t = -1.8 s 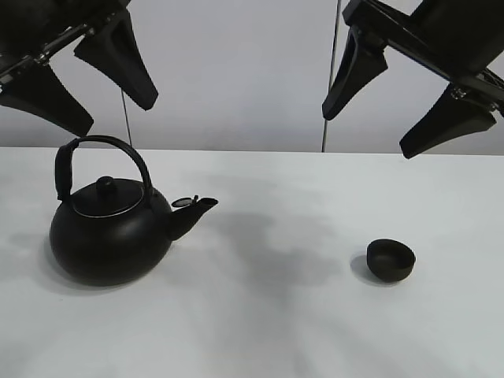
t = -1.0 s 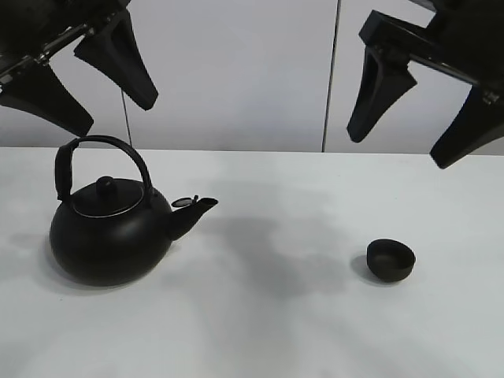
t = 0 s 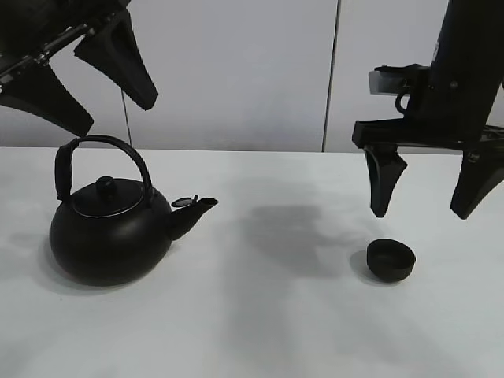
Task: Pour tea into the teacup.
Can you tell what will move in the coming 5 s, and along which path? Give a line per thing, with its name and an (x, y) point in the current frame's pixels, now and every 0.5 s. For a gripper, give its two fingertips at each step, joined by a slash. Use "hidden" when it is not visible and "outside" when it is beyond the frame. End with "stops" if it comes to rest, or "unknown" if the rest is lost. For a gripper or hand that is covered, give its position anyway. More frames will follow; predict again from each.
small black teacup: (391, 261) (391, 261) (391, 261) (391, 261) (391, 261) (390, 261) (387, 263) (385, 255) (370, 229) (337, 228) (305, 247)
right gripper: (379, 216)/(461, 217) (369, 231)/(446, 231) (350, 254)/(424, 249) (349, 259)/(422, 255) (347, 266)/(418, 262) (347, 275)/(413, 273) (356, 279)/(412, 276) (359, 270)/(411, 269) (342, 242)/(394, 245) (310, 240)/(360, 244) (278, 261)/(328, 263)

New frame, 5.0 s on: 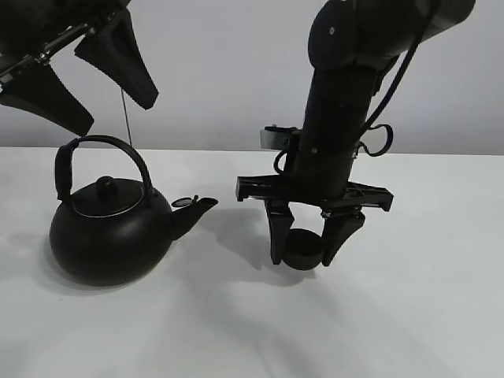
small black teacup: (302, 249) (296, 245) (289, 241) (281, 248) (276, 260) (274, 263) stops
right gripper: (276, 263)/(325, 265) (269, 259)/(318, 261) (263, 256)/(312, 257) (255, 263)/(304, 262) (251, 276)/(300, 274) (250, 280)/(299, 277) (243, 279)/(298, 276) (234, 278)/(298, 276) (243, 237)/(309, 233) (312, 124)/(381, 129) outside

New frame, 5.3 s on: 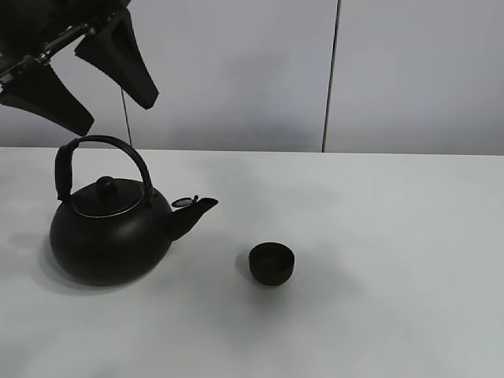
left gripper: (87, 130)/(151, 103) (87, 130)/(151, 103) (87, 130)/(151, 103) (87, 130)/(151, 103) (87, 130)/(151, 103) (87, 130)/(151, 103) (87, 130)/(151, 103) (87, 130)/(151, 103) (88, 125)/(152, 99) (92, 111)/(154, 88) outside

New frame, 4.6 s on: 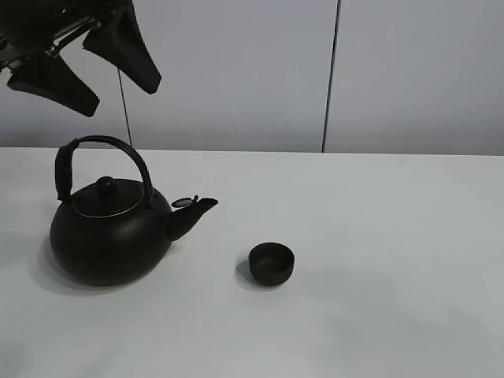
left gripper: (93, 109)/(154, 87) outside (14, 37)/(6, 28) (21, 80)/(11, 70) (37, 107)/(22, 101) (77, 147)/(58, 142) (85, 180)/(64, 174) (80, 200)/(60, 193) (71, 191)/(57, 187) (79, 174)/(64, 171) (86, 174)/(69, 171)

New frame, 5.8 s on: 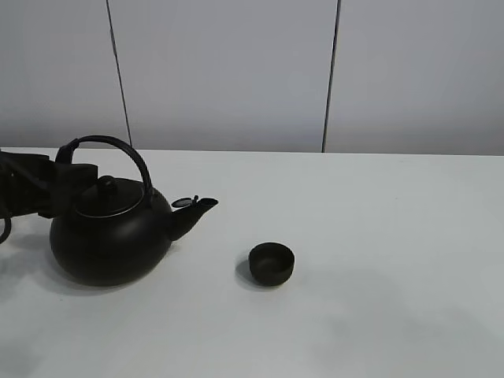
black teapot: (117, 223) (115, 224) (114, 225) (109, 225) (107, 218) (133, 189) (163, 188) (161, 194) (158, 197) stops
left gripper: (96, 174)/(76, 170) (86, 172)/(75, 169) (81, 172)/(74, 169) (78, 171)/(72, 167) (83, 158)/(76, 154) (108, 129)/(101, 126) (142, 126)/(136, 123) (144, 131)/(138, 128) (142, 134)/(136, 131) stops

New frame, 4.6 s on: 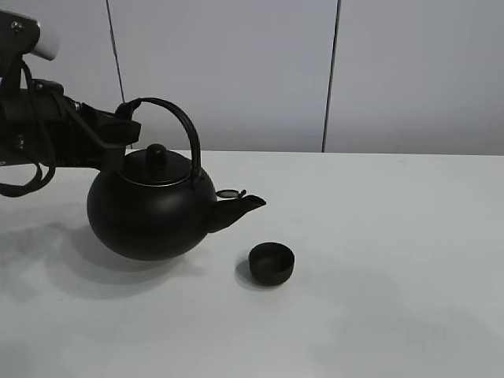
black teapot: (157, 195) (156, 195) (153, 197) (152, 197) (151, 194) (152, 189) (155, 183) (157, 185) stops
left gripper: (139, 132)/(133, 129) (139, 132)/(133, 129) (135, 135)/(129, 132) (135, 135)/(129, 132) (133, 133)/(127, 130) (135, 129)/(129, 125) (138, 122)/(132, 119) (141, 124)/(134, 121) stops

